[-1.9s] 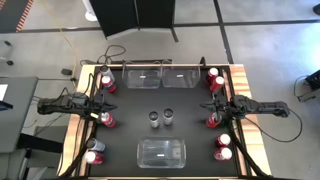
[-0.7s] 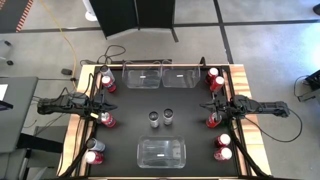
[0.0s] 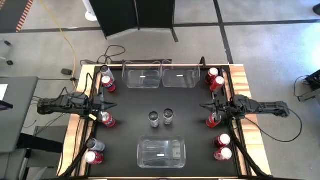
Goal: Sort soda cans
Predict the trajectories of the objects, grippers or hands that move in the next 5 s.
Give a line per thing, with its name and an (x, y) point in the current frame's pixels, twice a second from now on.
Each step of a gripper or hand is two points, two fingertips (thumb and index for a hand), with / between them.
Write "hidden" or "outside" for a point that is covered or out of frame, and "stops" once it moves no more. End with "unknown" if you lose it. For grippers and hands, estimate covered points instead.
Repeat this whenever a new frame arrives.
robot's left gripper: (118, 104)/(118, 104) (118, 104)/(118, 104) (114, 88)/(114, 88) (117, 80)/(118, 81) (119, 72)/(122, 75) (120, 75)/(125, 78) (121, 75)/(128, 79) (123, 75)/(130, 81) (122, 74)/(130, 80) (121, 73)/(129, 78) (121, 73)/(129, 77)
robot's right gripper: (200, 105)/(200, 105) (200, 104)/(200, 104) (230, 85)/(230, 85) (221, 66)/(221, 66) (214, 57)/(215, 57) (219, 73)/(226, 72) (214, 81)/(226, 80) (213, 81)/(225, 81) (212, 83)/(222, 81) (213, 83)/(222, 82) (212, 81)/(220, 79)

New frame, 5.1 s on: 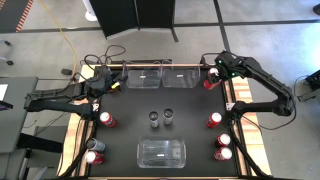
red soda can: (211, 81) (193, 71) (192, 62) (190, 69) stops
robot's left gripper: (121, 72)/(128, 76) (122, 74)/(129, 77) (123, 77)/(130, 81) (123, 78)/(130, 81) (122, 76)/(130, 79) (118, 74)/(126, 76) (101, 83)/(110, 81) (103, 82)/(114, 79) (103, 77)/(114, 75) (99, 79)/(112, 79) (103, 81)/(115, 82)
robot's right gripper: (210, 80)/(218, 78) (192, 70)/(199, 67) (188, 62)/(196, 58) (186, 68)/(193, 64) (187, 70)/(194, 67) (186, 71)/(195, 66) (187, 61)/(198, 57) (187, 62)/(198, 57) stops

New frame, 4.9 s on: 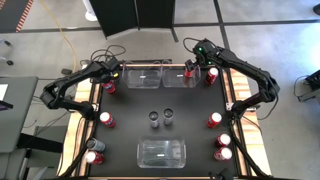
red soda can: (109, 85) (118, 90) (128, 95) (139, 99) (152, 97) (157, 96) stops
robot's left gripper: (102, 81)/(114, 82) (105, 82)/(114, 83) (113, 91)/(122, 94) (134, 92)/(141, 97) (152, 89)/(156, 96) (156, 88)/(160, 97) (152, 87)/(157, 97) (150, 94)/(152, 103) (153, 96)/(155, 104) stops
robot's right gripper: (186, 64)/(196, 59) (186, 64)/(195, 59) (184, 69)/(193, 63) (180, 77)/(187, 69) (184, 82)/(190, 73) (181, 89)/(187, 81) (168, 92)/(171, 82) (158, 97)/(160, 86) (156, 98)/(157, 88) stops

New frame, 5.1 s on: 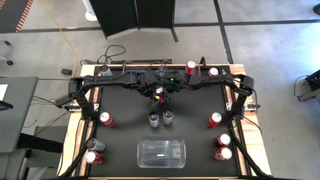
red soda can: (159, 95) (173, 82) (189, 75) (193, 77) (191, 78) stops
robot's left gripper: (154, 94)/(157, 102) (152, 77)/(157, 86) (153, 81)/(158, 89) (153, 79)/(158, 87) (153, 76)/(159, 83) (150, 76)/(156, 83) (140, 65)/(147, 72) (150, 70)/(156, 77) (158, 75)/(161, 83) stops
robot's right gripper: (156, 95)/(158, 88) (170, 81)/(173, 75) (186, 72)/(192, 69) (190, 75)/(196, 72) (186, 78)/(193, 74) (187, 77)/(195, 72) (195, 74)/(204, 71) (205, 102)/(215, 98) (208, 114)/(217, 109) (209, 119)/(219, 115) (210, 119)/(221, 114)

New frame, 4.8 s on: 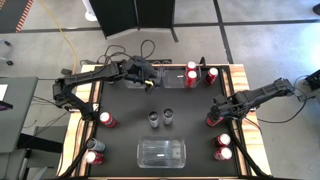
red soda can: (214, 119) (214, 119) (213, 119) (213, 120) (213, 119) (212, 119) (203, 106) (193, 90) (184, 74) (181, 71) (181, 69)
human hand: outside outside outside outside outside outside outside outside (201, 178)/(206, 172) (201, 177)/(206, 168) (203, 175)/(209, 165)
robot's left gripper: (157, 77)/(160, 85) (156, 75)/(160, 83) (156, 75)/(159, 83) (156, 75)/(159, 83) (154, 77)/(157, 85) (152, 74)/(156, 82) (150, 70)/(155, 77) (148, 72)/(153, 79) (141, 74)/(147, 80) (125, 77)/(131, 83) (118, 85)/(125, 90)
robot's right gripper: (211, 118)/(221, 113) (209, 119)/(218, 114) (210, 119)/(220, 113) (210, 119)/(220, 112) (209, 119)/(219, 114) (209, 118)/(217, 114) (198, 104)/(205, 99) (180, 74)/(186, 67) (178, 70)/(183, 63) (177, 72)/(182, 65) (176, 67)/(184, 59)

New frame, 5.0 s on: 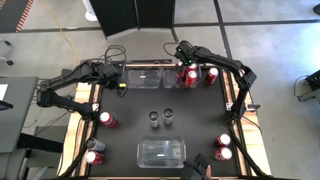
red soda can: (107, 120) (107, 120) (107, 120) (108, 120) (111, 119) (123, 105) (140, 97) (148, 96) (149, 99) stops
robot's left gripper: (118, 85)/(125, 90) (106, 106)/(115, 111) (98, 112)/(110, 117) (102, 117)/(112, 123) (108, 115)/(116, 120) (118, 103)/(126, 106) (140, 92)/(146, 98) (146, 92)/(151, 99) (148, 92)/(153, 101) (148, 93)/(153, 102) (143, 78)/(150, 88)
robot's right gripper: (176, 67)/(184, 59) (175, 60)/(183, 51) (171, 68)/(178, 58) (171, 70)/(178, 60) (172, 73)/(180, 63) (175, 75)/(182, 65) (183, 82)/(189, 71) (185, 88)/(191, 77) (181, 86)/(187, 76) (182, 88)/(188, 77) (169, 88)/(172, 78)

